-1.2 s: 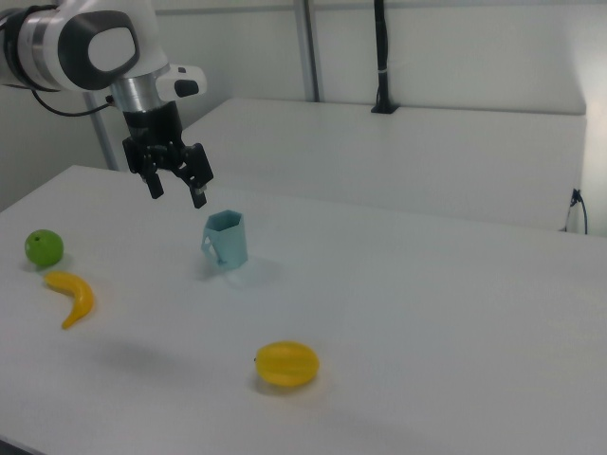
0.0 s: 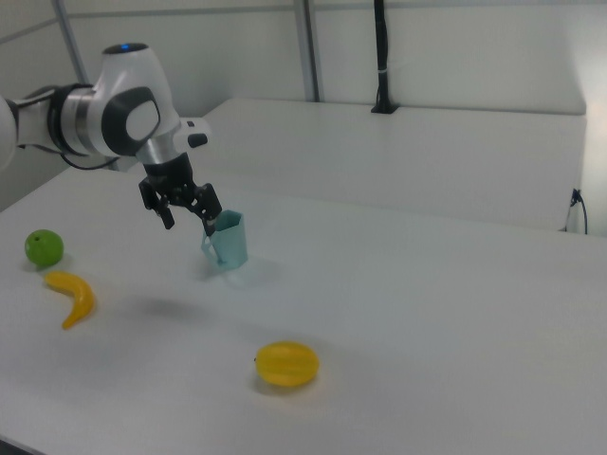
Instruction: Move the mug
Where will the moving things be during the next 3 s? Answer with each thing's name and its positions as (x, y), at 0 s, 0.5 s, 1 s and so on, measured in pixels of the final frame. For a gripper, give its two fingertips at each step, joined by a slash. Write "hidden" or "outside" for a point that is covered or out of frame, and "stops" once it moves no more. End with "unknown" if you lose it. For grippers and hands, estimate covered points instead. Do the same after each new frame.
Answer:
light blue mug: (225, 240) (226, 237) (228, 235) (219, 245) (199, 271) (180, 295) (180, 295)
robot gripper: (170, 227)/(211, 234) (185, 238)/(214, 243) (201, 249)/(217, 253) (198, 267)/(210, 270) (173, 293)/(190, 296) (149, 315)/(171, 319) (135, 265)/(170, 271)

